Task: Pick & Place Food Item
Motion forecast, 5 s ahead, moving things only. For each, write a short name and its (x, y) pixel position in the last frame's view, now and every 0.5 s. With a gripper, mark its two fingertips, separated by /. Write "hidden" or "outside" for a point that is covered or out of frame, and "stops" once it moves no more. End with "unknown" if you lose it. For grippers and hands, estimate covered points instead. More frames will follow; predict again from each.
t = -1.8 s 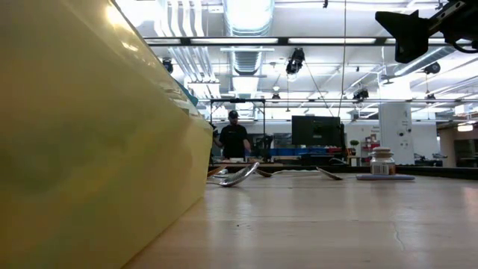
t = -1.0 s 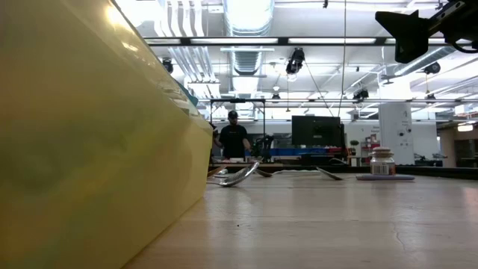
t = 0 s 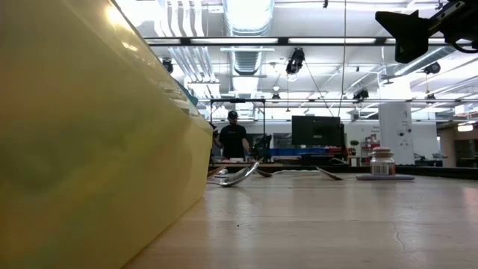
robot's left gripper: (69, 31)/(92, 10) (176, 53)/(192, 48) (219, 80)/(228, 78) (185, 112)/(192, 110) (186, 117)/(186, 117) (188, 124)/(185, 121) (179, 134)/(176, 133) (184, 150)/(180, 151) (180, 169)/(178, 171) stops

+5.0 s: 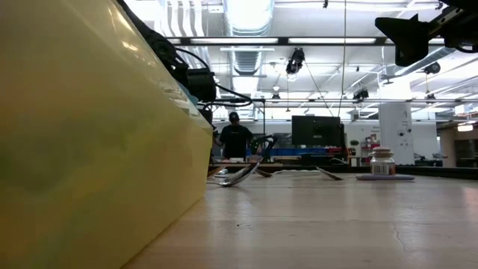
metal fork: (209, 173) (209, 173) (209, 173) (209, 173) (209, 173) (209, 173) (210, 173) (211, 173) (209, 161) (207, 139) hidden
robot's left gripper: (182, 169)/(180, 170) (182, 169)/(182, 169) (182, 169)/(181, 169) (184, 169)/(181, 171) (182, 173)/(181, 174) (182, 177)/(181, 178) (183, 176)/(183, 177) (183, 177)/(183, 177) (183, 173)/(183, 173) (180, 132)/(180, 132) (138, 102)/(138, 102)

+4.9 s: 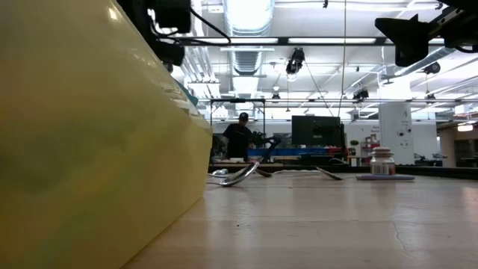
robot's left gripper: (147, 106)/(147, 106) (102, 88)/(102, 88) (81, 99)/(81, 99) (79, 139)/(78, 139) (71, 149)/(70, 149) (74, 148)/(68, 150) (75, 145)/(68, 147) (149, 82)/(146, 81) (179, 93)/(178, 92) (186, 131)/(184, 132) (194, 149)/(192, 150)

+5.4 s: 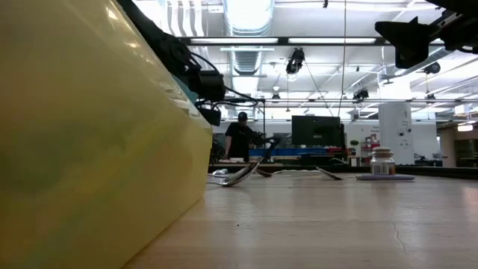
robot's left gripper: (190, 162)/(188, 164) (189, 166)/(187, 167) (183, 164)/(181, 164) (190, 157)/(192, 158) (198, 154)/(209, 155) (189, 165)/(201, 165) (182, 174)/(194, 172) (177, 170)/(189, 169) (176, 140)/(179, 139) (180, 157)/(174, 157) (175, 165)/(170, 165)

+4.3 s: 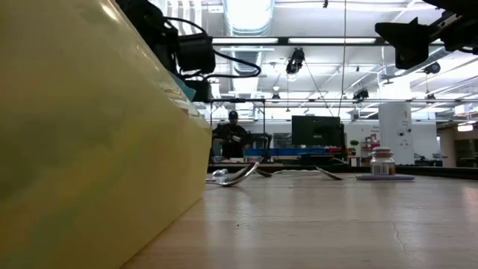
silver utensil: (203, 179) (203, 179) (203, 179) (203, 179) (203, 179) (203, 179) (203, 179) (204, 175) (207, 165) (211, 155) hidden
robot's left gripper: (181, 150)/(176, 150) (178, 162)/(173, 163) (174, 167)/(169, 167) (172, 165)/(168, 165) (180, 157)/(176, 157) (171, 173)/(167, 173) (171, 174)/(167, 175) (171, 175)/(171, 175) (172, 175)/(172, 175) (185, 153)/(185, 153) (177, 109)/(177, 109)

